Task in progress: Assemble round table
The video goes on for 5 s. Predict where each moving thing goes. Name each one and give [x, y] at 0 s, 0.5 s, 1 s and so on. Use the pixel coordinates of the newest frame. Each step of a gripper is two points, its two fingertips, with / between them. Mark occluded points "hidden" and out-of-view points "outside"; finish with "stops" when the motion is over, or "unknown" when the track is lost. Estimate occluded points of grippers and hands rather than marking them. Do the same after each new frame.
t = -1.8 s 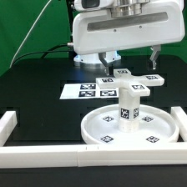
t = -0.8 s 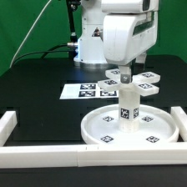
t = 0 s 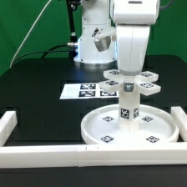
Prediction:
gripper: [128, 89]/[128, 79] [125, 89]/[128, 82] [122, 88]/[135, 83] [118, 87]/[140, 85] [118, 85]/[141, 87] [121, 85]/[137, 88] [118, 76]/[147, 77] [120, 79]/[153, 75] [119, 81]/[148, 74] [116, 84]/[142, 77] [116, 87]/[141, 81]

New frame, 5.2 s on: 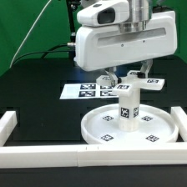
gripper: [119, 87]/[138, 82] [118, 86]/[141, 84] [121, 84]/[139, 87] [123, 83]/[135, 87] [126, 82]/[132, 88] [128, 81]/[132, 88] [121, 71]/[146, 73] [117, 73]/[150, 72] [114, 80]/[147, 76] [114, 83]/[146, 79] [114, 88]/[146, 84]

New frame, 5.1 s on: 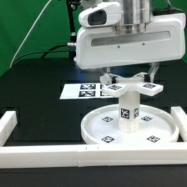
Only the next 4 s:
gripper: [114, 87]/[146, 84] [118, 87]/[141, 85] [119, 85]/[140, 87] [121, 84]/[137, 88] [128, 84]/[131, 89] [132, 83]/[126, 89] [133, 83]/[124, 89] [135, 71]/[130, 78] [134, 63]/[139, 69]

